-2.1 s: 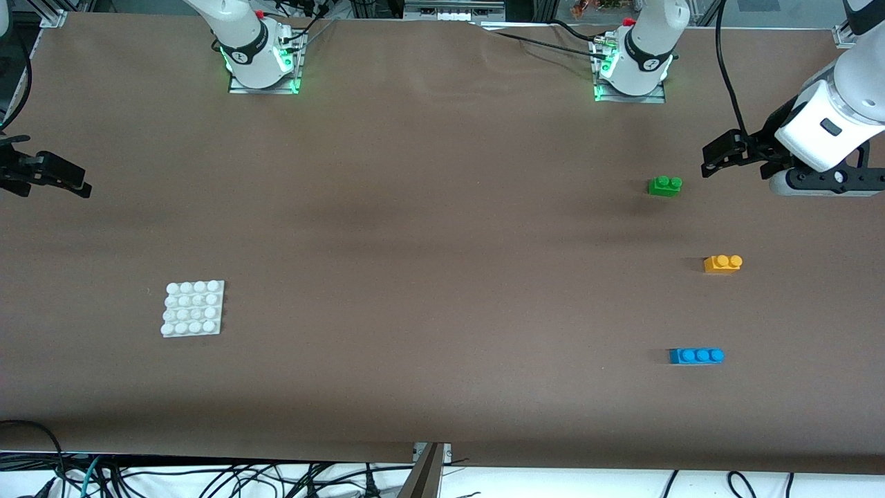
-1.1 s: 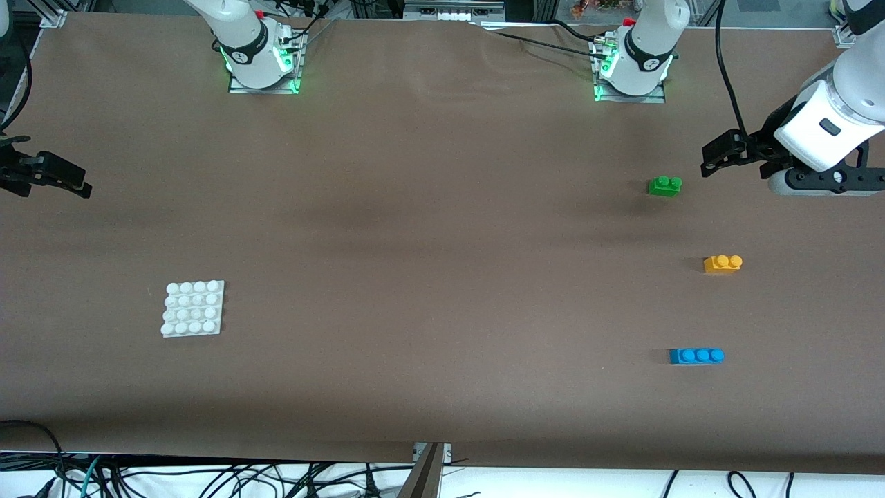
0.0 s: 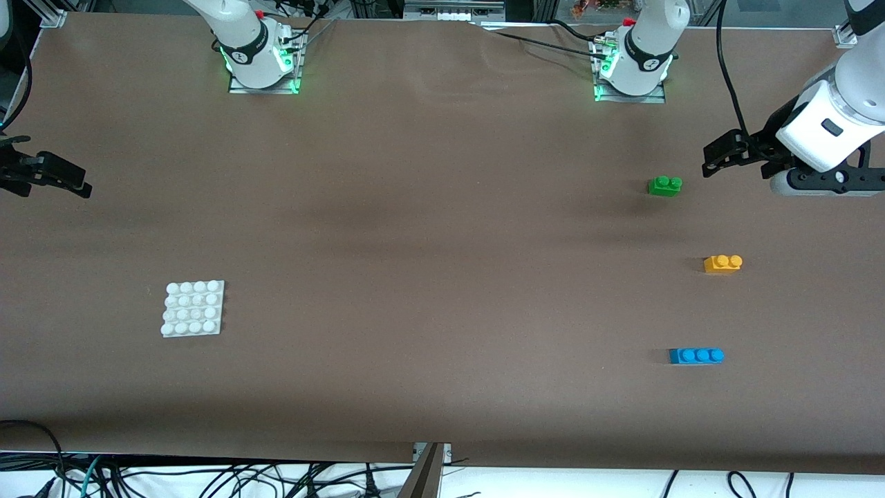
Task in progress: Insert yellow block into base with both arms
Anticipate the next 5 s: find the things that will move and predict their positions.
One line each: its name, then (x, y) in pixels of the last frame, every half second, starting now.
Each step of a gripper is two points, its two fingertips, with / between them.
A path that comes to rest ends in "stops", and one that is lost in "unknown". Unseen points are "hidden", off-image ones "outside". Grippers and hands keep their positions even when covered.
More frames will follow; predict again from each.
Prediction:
robot's right gripper: (31, 191)/(86, 193) (31, 191)/(87, 193) (31, 192)/(87, 193) (34, 193)/(89, 195) (65, 220)/(116, 221) (105, 258)/(151, 260) (132, 285)/(174, 287) (144, 291)/(184, 294) (153, 297)/(191, 301) (158, 300)/(196, 303) (162, 303)/(199, 305)

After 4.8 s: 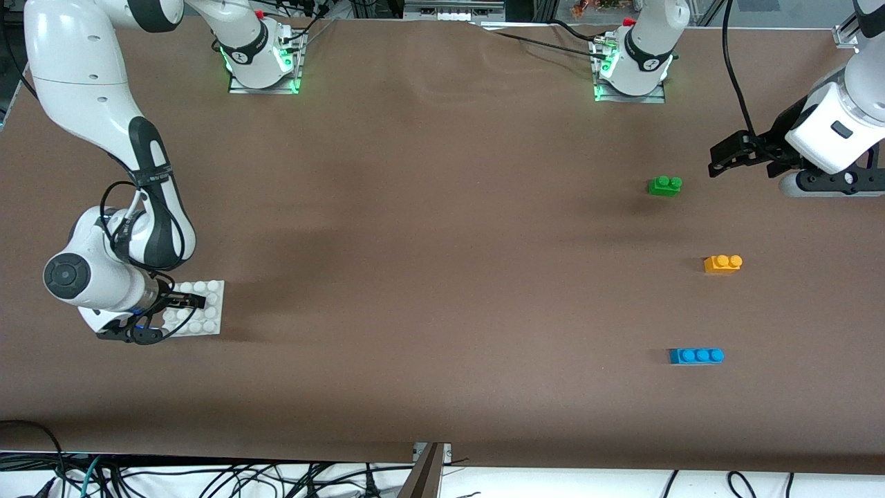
white studded base: (194, 308) (194, 308) (194, 308) (229, 308) (267, 306) (306, 303) (349, 292) (392, 281) (431, 269) (453, 259) (460, 256)
robot's right gripper: (161, 302)/(198, 305) (164, 303)/(202, 305) (165, 305)/(203, 306) (186, 310)/(223, 309) (229, 312)/(264, 309) (284, 305)/(319, 304) (334, 291)/(369, 291) (377, 281)/(412, 281) (411, 268)/(446, 268) (432, 259)/(467, 258) (437, 258)/(472, 257)

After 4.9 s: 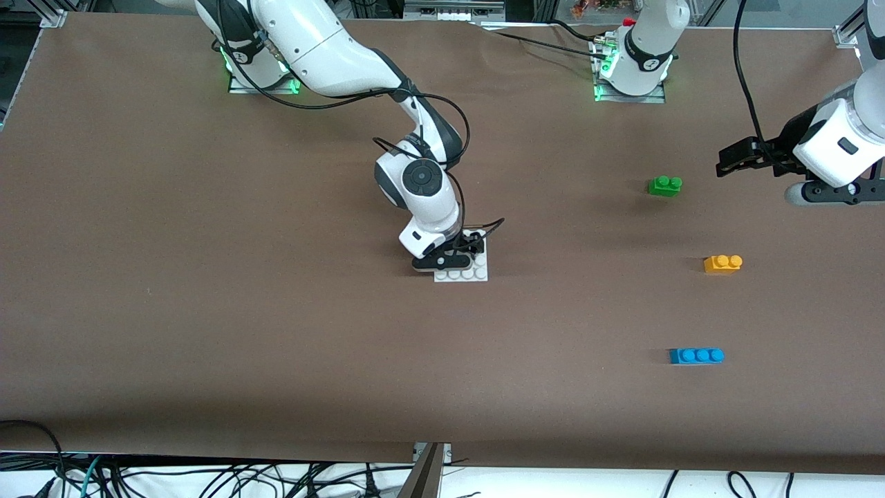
robot's left gripper: (719, 171)/(772, 170) (718, 174)/(770, 173) (735, 186)/(790, 182) (761, 208)/(815, 207) (778, 233)/(828, 233) (752, 263)/(794, 265) (726, 266)/(763, 270) (709, 266)/(744, 269) (707, 262)/(732, 265) (719, 258)/(745, 262) (681, 254)/(711, 262)
robot's right gripper: (437, 258)/(472, 257) (435, 260)/(470, 262) (412, 276)/(451, 279) (316, 311)/(361, 312) (203, 319)/(252, 321) (81, 298)/(136, 296) outside/(51, 239) (18, 188)/(69, 192) (10, 182)/(63, 188) stops

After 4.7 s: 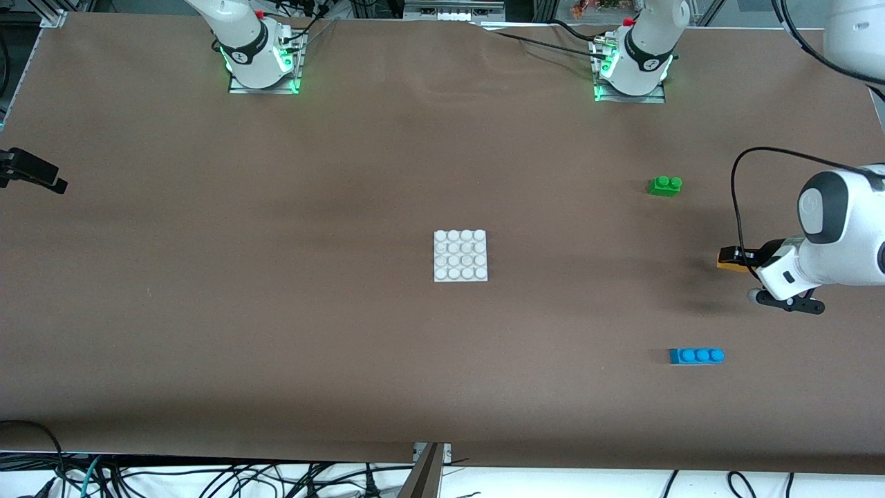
robot's left gripper: (722, 258)/(750, 263) (648, 251)/(678, 259) (536, 228)/(565, 232) (485, 243)/(513, 244) (452, 237)/(479, 237) (449, 242)/(475, 242) (448, 240)/(473, 241) (449, 243)/(474, 244) (447, 244)/(472, 244) (446, 244)/(472, 245) (440, 245)/(475, 245)

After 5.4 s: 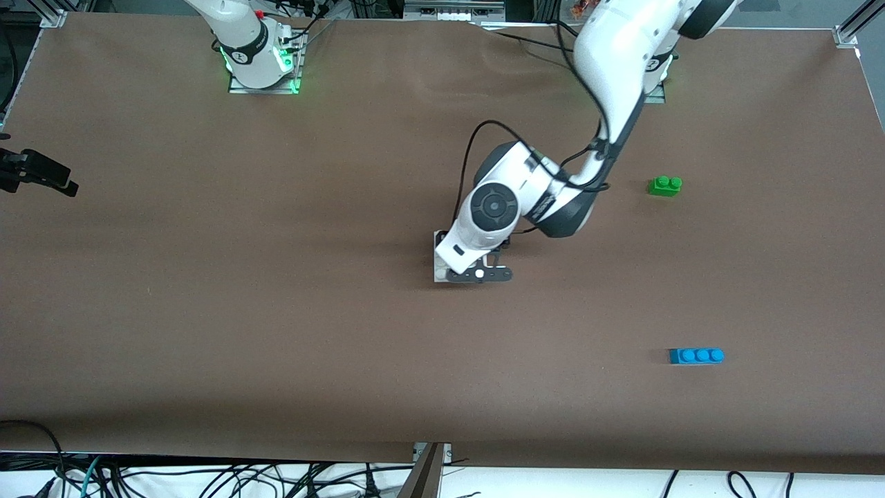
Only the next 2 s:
robot's left gripper: (449, 245)/(487, 245) (534, 206)/(582, 201) (651, 173)/(705, 174) (709, 173)/(764, 171) (702, 165)/(757, 164)
robot's right gripper: (19, 187)/(73, 191) outside/(57, 196) outside/(59, 191) (11, 205)/(71, 206) (0, 213)/(62, 215)

